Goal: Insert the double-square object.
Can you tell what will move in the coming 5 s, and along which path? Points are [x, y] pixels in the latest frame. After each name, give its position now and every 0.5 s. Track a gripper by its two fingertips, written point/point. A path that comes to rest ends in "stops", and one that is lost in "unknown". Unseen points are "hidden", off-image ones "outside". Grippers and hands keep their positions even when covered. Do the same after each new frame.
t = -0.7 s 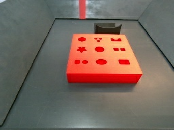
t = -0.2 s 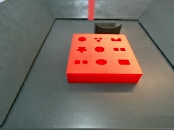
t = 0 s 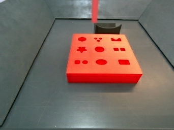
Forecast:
red double-square peg: [95, 5] [102, 14] [104, 17] [104, 18] [106, 18] [115, 20] [125, 21] [128, 26] [127, 30] [124, 33] [123, 35]
gripper: outside [111, 7]/[99, 6] [110, 11]/[100, 9] [108, 12]/[101, 9] [108, 12]/[104, 8] [116, 16]/[113, 12] [128, 16]/[124, 12] [133, 23]/[130, 18] [129, 27]/[127, 22] [126, 29]/[124, 24] [127, 30]/[124, 24]

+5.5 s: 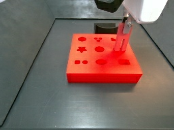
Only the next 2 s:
red double-square peg: [123, 37] [122, 36] [123, 37] [124, 42] [120, 48]
gripper: [126, 34]/[123, 28] [126, 34]/[123, 28] [126, 34]/[123, 29] [126, 39]/[124, 33] [122, 46]/[120, 40]

